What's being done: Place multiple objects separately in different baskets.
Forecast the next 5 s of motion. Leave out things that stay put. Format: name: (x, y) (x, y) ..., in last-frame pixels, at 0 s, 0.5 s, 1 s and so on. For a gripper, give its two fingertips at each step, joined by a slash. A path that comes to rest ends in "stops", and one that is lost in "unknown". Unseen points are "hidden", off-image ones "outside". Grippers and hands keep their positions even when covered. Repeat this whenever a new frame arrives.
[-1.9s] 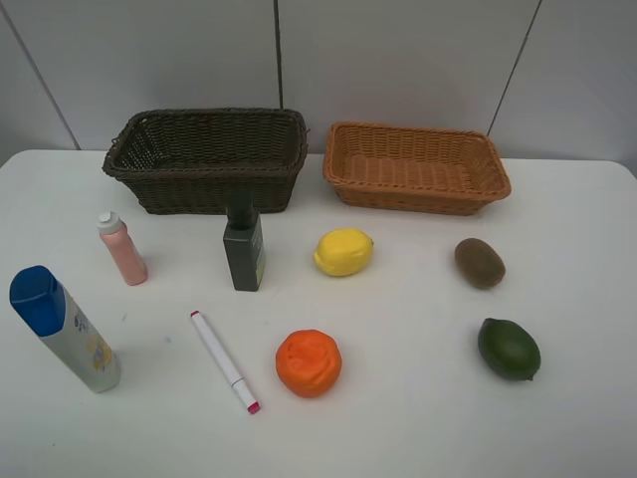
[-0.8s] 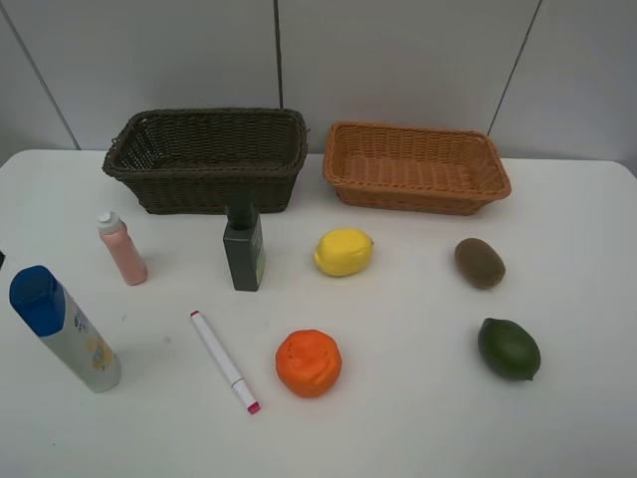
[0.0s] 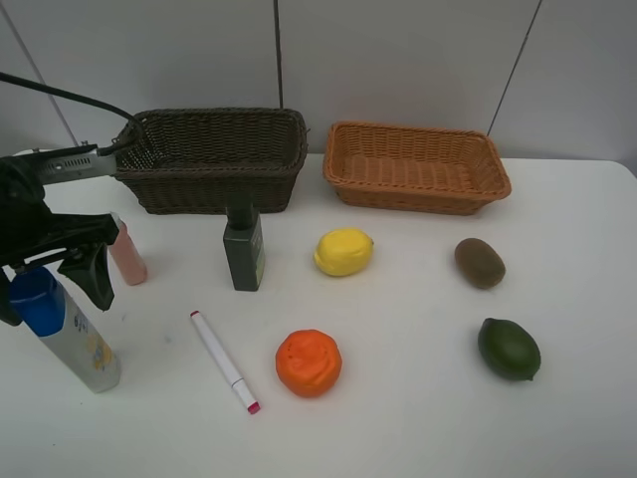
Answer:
white bottle with blue cap: (66, 330) (66, 329) (67, 315) (110, 178) (135, 105) (141, 118) (153, 135) (166, 152) (173, 162) stops
left gripper: (17, 325)/(105, 310) (22, 330)/(109, 315) (36, 306)/(90, 301) (83, 166)/(123, 163) (112, 96)/(146, 94) (99, 118)/(134, 115) (61, 151)/(111, 145) (23, 184)/(88, 174) (0, 249)/(82, 232) (59, 258)/(129, 229) (84, 269)/(142, 243)

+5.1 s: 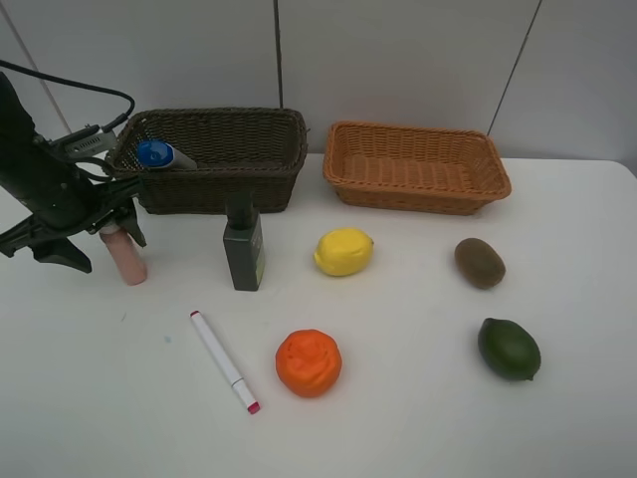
small pink bottle: (121, 249) (111, 256) (152, 95) (203, 129) (253, 164) (245, 169) stops
left gripper: (90, 272)/(144, 246) (99, 266)/(129, 254) (140, 107)/(166, 91) (169, 109)/(205, 96) (198, 111)/(244, 102) (189, 79)/(240, 58) (203, 110)/(271, 102) (207, 208)/(279, 213) (206, 234)/(271, 243) (216, 252)/(269, 260) (225, 243)/(257, 250)

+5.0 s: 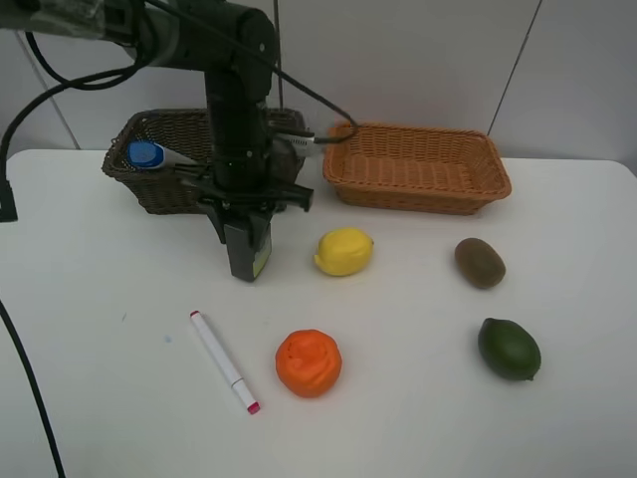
dark green pump bottle: (246, 235) (257, 68) (217, 136) (212, 146) stops
white marker with pink ends: (225, 361) (225, 361) (225, 361) (225, 361) (225, 361) (225, 361) (225, 361) (225, 362) (224, 366) (222, 334) (257, 83)
left gripper: (225, 243)/(257, 250) (237, 83)/(268, 85) (181, 105)/(225, 106) (154, 137)/(211, 134) (131, 172)/(202, 163) (113, 267)/(195, 257) (152, 343)/(230, 338) (188, 350)/(256, 345) (211, 349)/(233, 347) (220, 309)/(240, 308) (244, 57)/(261, 54)

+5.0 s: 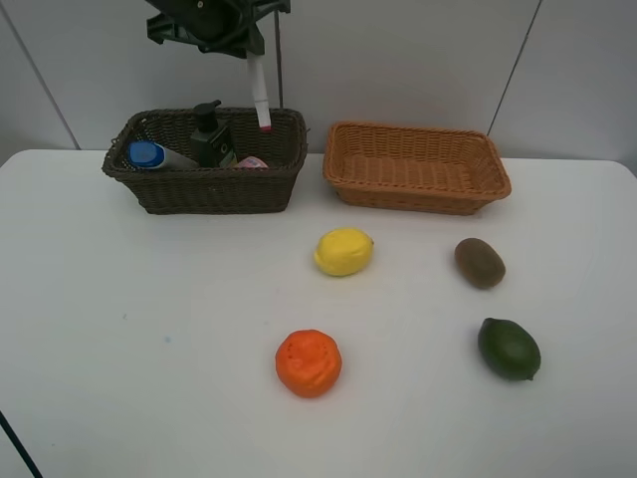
white marker with pink ends: (257, 83) (232, 121) (251, 157) stops
left gripper: (244, 57)/(261, 54) (216, 62)/(242, 65) (174, 24)/(249, 40) (48, 10)/(123, 16) outside outside outside outside outside outside outside

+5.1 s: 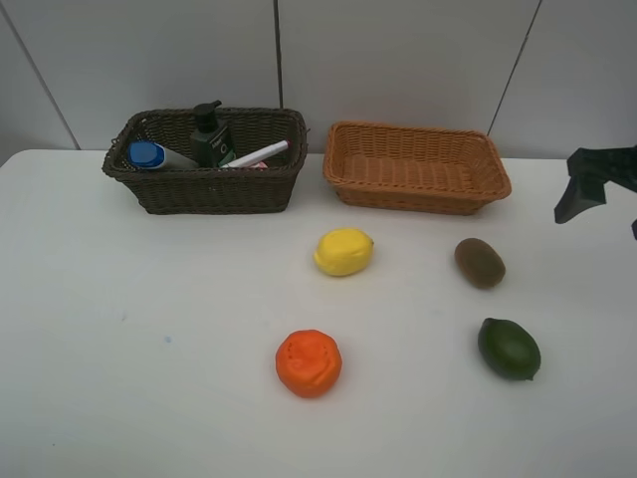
brown kiwi: (480, 263) (482, 262) (485, 261) (492, 260) (499, 241) (489, 150) (458, 162) (454, 154) (455, 159) (458, 170) (458, 174)
right gripper: (557, 222)/(635, 238) (503, 245)/(566, 253) (463, 260)/(517, 257) (463, 269)/(516, 264) (472, 254)/(519, 244) (463, 153)/(511, 150) (441, 143)/(488, 146) (437, 144)/(491, 149) (385, 154)/(436, 147) (313, 206)/(346, 170) (337, 250)/(361, 222)

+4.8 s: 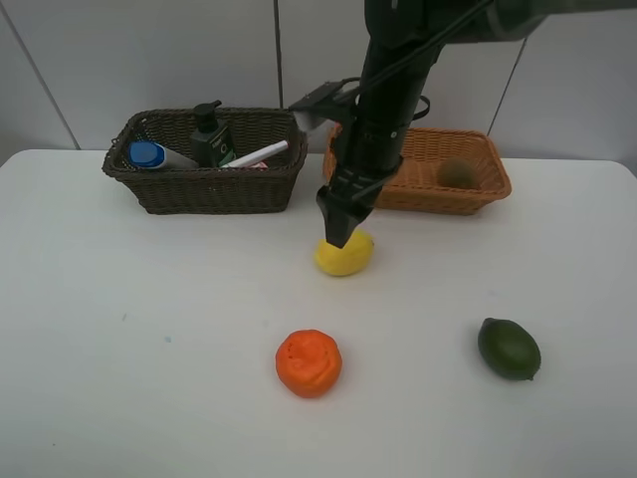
yellow lemon: (343, 252) (343, 252) (344, 253) (343, 253) (339, 254) (335, 199) (370, 174) (415, 161) (433, 162) stops
right gripper: (336, 247)/(360, 212) (338, 253)/(362, 233) (335, 274)/(358, 249) (334, 291)/(357, 253) (336, 290)/(353, 253) (332, 237)/(351, 200) (365, 197)/(387, 169) (408, 164)/(433, 147) (441, 170)/(490, 165) (485, 227)/(552, 223) (520, 324)/(604, 329)

